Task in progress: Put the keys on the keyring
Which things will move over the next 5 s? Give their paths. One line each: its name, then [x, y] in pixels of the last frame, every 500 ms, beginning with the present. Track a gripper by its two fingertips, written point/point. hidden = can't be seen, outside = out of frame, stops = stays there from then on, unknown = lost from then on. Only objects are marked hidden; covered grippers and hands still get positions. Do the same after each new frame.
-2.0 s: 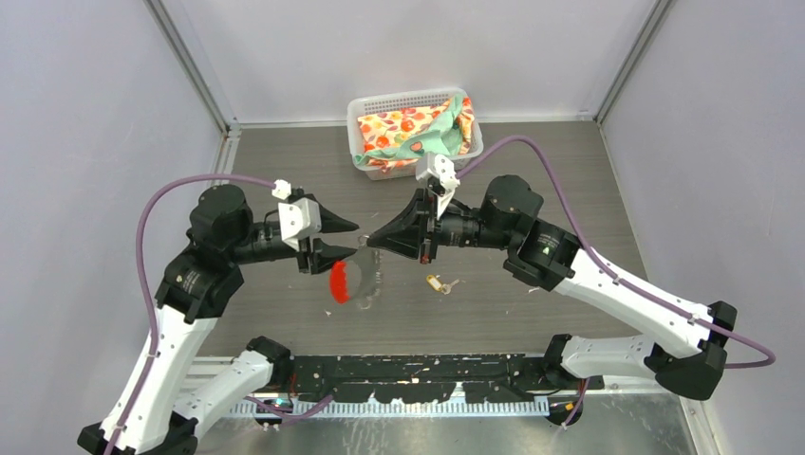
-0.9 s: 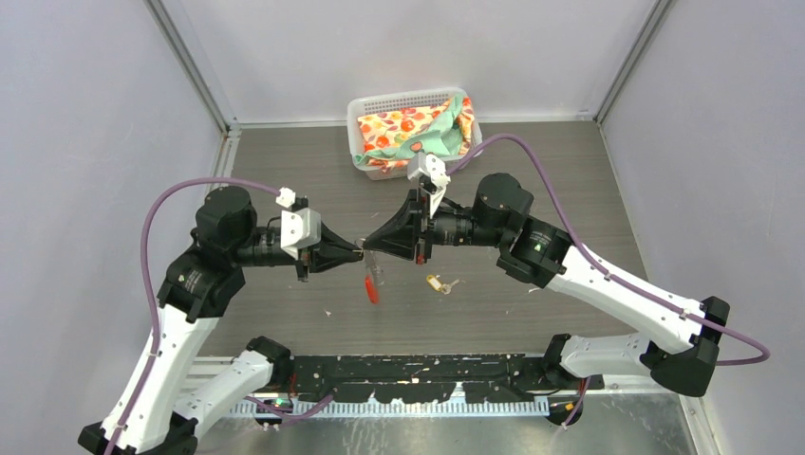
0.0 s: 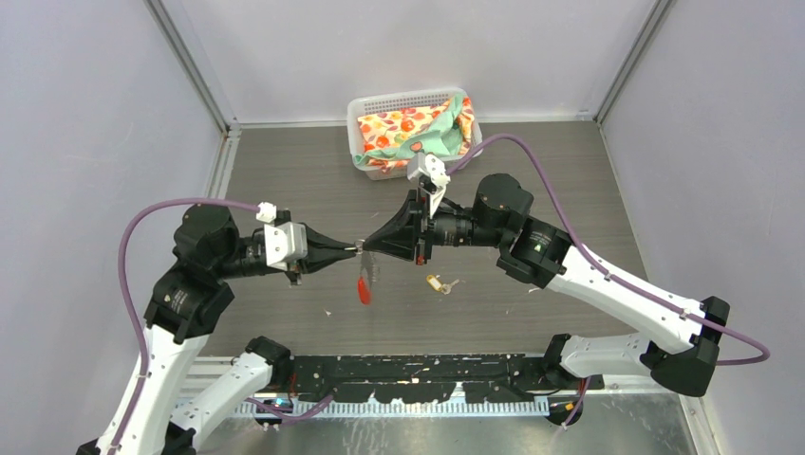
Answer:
metal keyring holder with red handle: [367, 274] [367, 276] [367, 278] [360, 265] [370, 241] [370, 231] [375, 233] [378, 210] [367, 193] [373, 194] [368, 198]
robot's left gripper: [357, 248]/[357, 249] [354, 245]/[354, 246] [353, 239]/[353, 241] [353, 218]/[360, 258] [337, 216]/[357, 263] [357, 232]/[370, 262] [371, 229]/[377, 262] [350, 227]/[364, 266] [378, 236]/[378, 239] [367, 227]/[374, 231] [341, 193]/[368, 243]
robot's right gripper: [364, 243]/[364, 243] [364, 241]/[364, 241] [365, 245]/[365, 245] [358, 236]/[358, 236] [371, 207]/[371, 207] [378, 192]/[378, 192] [378, 189]/[378, 189] [378, 164]/[378, 164] [374, 147]/[374, 147] stops

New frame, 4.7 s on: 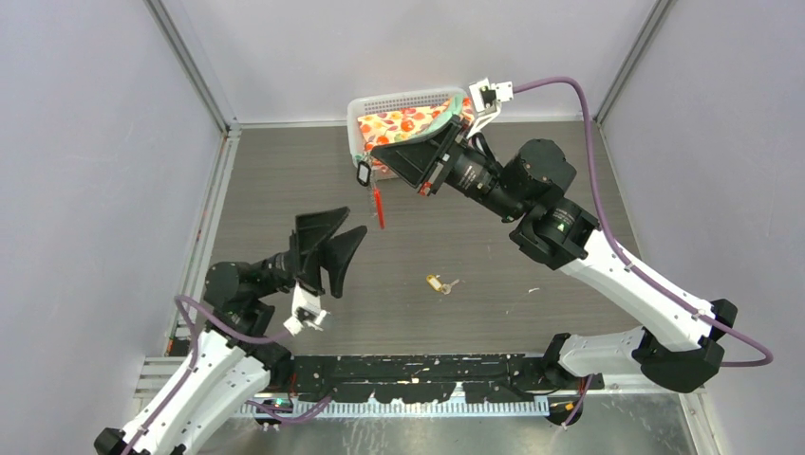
metal keyring holder with red handle: [376, 195] [360, 201] [345, 194] [340, 166] [340, 142] [357, 157] [374, 176] [382, 262] [375, 275] [374, 271] [381, 248]
robot's left gripper: [351, 209]/[367, 228] [350, 192]/[374, 242] [354, 202]/[355, 204] [363, 178]/[364, 180] [372, 176]/[373, 178] [374, 184]/[374, 186] [346, 184]/[373, 221] [350, 216]/[362, 266] [365, 254]/[362, 296] [368, 263]/[367, 281] [373, 272]/[373, 275]
robot's right gripper: [375, 149]/[375, 149] [364, 162]/[364, 162] [361, 170]/[361, 170] [377, 186]/[408, 159] [390, 189]/[402, 160] [380, 172]/[381, 171] [404, 188]/[404, 188] [402, 261]/[402, 261] [391, 275]/[391, 275] [380, 277]/[380, 277] [371, 267]/[383, 242]

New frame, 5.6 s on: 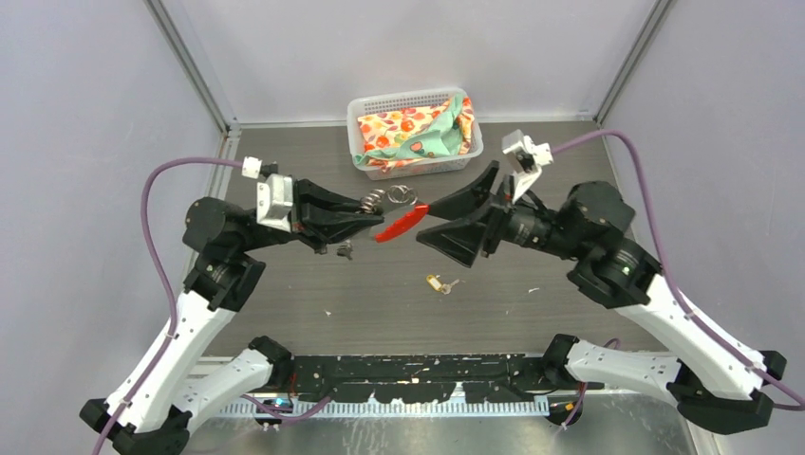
metal keyring holder with red handle: [391, 217] [381, 227] [387, 235] [409, 268] [416, 285] [411, 288] [406, 291] [411, 292] [416, 295] [417, 308] [416, 310]
robot's left gripper: [382, 209]/[383, 213] [372, 218]/[373, 223] [364, 197]/[374, 253] [363, 209]/[376, 261] [373, 249]/[376, 279] [382, 257]/[381, 285] [381, 277]/[381, 278] [382, 270]/[382, 271] [389, 273]/[389, 274] [389, 279]/[389, 280] [389, 281]/[389, 282]
robot's right gripper: [418, 233]/[426, 207] [400, 212]/[400, 199] [401, 205]/[401, 205] [391, 255]/[391, 255] [399, 268]/[399, 268] [387, 277]/[387, 277] [382, 281]/[384, 277] [391, 276]/[397, 258] [409, 275]/[411, 231] [401, 292]/[392, 254] [393, 286]/[384, 259]

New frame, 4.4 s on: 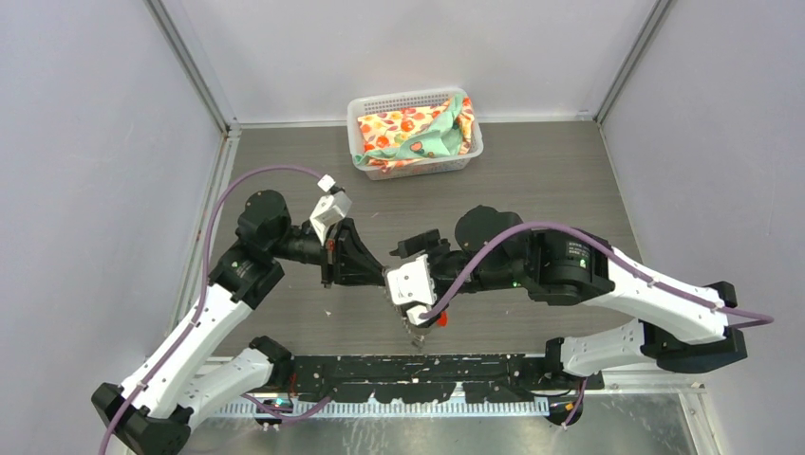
metal keyring holder with red handle: [418, 308] [416, 310] [415, 313] [411, 319] [403, 326] [399, 324] [400, 323] [401, 322] [401, 321] [402, 321] [397, 311]
robot's left gripper: [390, 278]/[389, 279] [389, 281]/[389, 282] [388, 283]/[387, 284] [385, 288]/[385, 289] [378, 298]/[377, 300] [375, 300]/[374, 301] [375, 296]/[374, 297] [375, 295]/[374, 296] [375, 294]/[374, 296] [375, 294]/[375, 295] [377, 288]/[372, 300]
robot's right gripper: [399, 293]/[390, 253] [395, 287]/[386, 259] [385, 276]/[382, 266] [384, 276]/[381, 266] [396, 275]/[391, 241] [391, 294]/[388, 261] [376, 287]/[375, 263] [381, 289]/[381, 252] [373, 289]/[373, 258] [375, 291]/[374, 281] [378, 284]/[378, 284]

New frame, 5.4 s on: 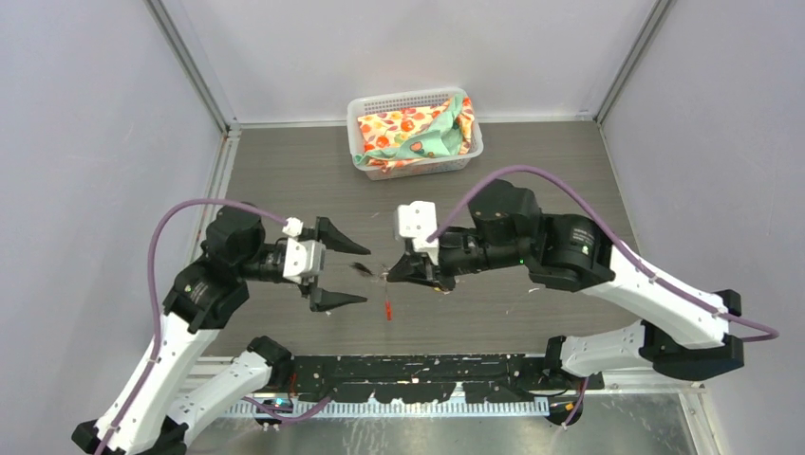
metal keyring holder with red handle: [387, 293] [391, 301] [383, 304] [371, 308] [379, 313] [377, 306] [372, 301] [377, 296] [381, 301] [386, 286] [389, 287]
robot's left gripper: [370, 254]/[368, 298] [366, 268]/[363, 293] [372, 271]/[369, 290] [372, 280]/[372, 281] [371, 285]/[371, 286] [374, 286]/[374, 287] [378, 283]/[378, 284] [385, 268]/[384, 269] [386, 258]/[386, 259] stops
robot's right gripper: [388, 276]/[388, 276] [385, 286]/[385, 286] [375, 281]/[375, 281] [375, 285]/[375, 285] [373, 290]/[373, 290] [373, 292]/[375, 285] [426, 297]/[430, 259] [380, 279]/[382, 262] [386, 267]/[389, 252] [389, 260]/[391, 253] [389, 254]/[389, 254]

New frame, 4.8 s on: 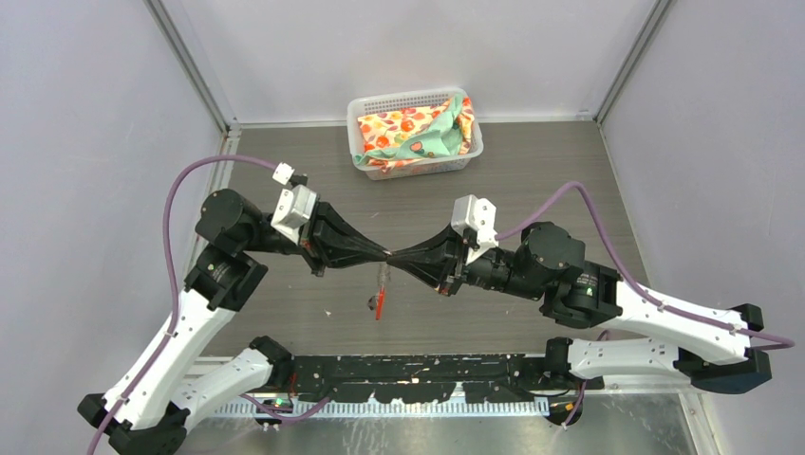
metal keyring holder with red handle: [382, 288] [396, 285] [387, 294] [381, 302] [378, 304] [379, 311] [380, 320] [379, 303] [387, 298] [391, 290] [391, 285]
robot's left gripper: [388, 254]/[388, 254] [386, 250]/[382, 282] [384, 265]/[382, 279] [383, 273]/[380, 288] [381, 283]/[381, 284] [378, 290]/[378, 291] [373, 297]/[372, 298] [379, 278]/[379, 279] [382, 264]/[382, 265] [384, 262]/[383, 263] [389, 251]/[382, 288]
robot's right gripper: [388, 255]/[388, 255] [392, 251]/[392, 251] [390, 280]/[390, 280] [384, 280]/[384, 280] [383, 285]/[383, 285] [398, 298]/[409, 260] [432, 279]/[444, 236] [398, 301]/[401, 262] [386, 281]/[389, 257] [388, 265]/[388, 265] [385, 256]/[385, 256]

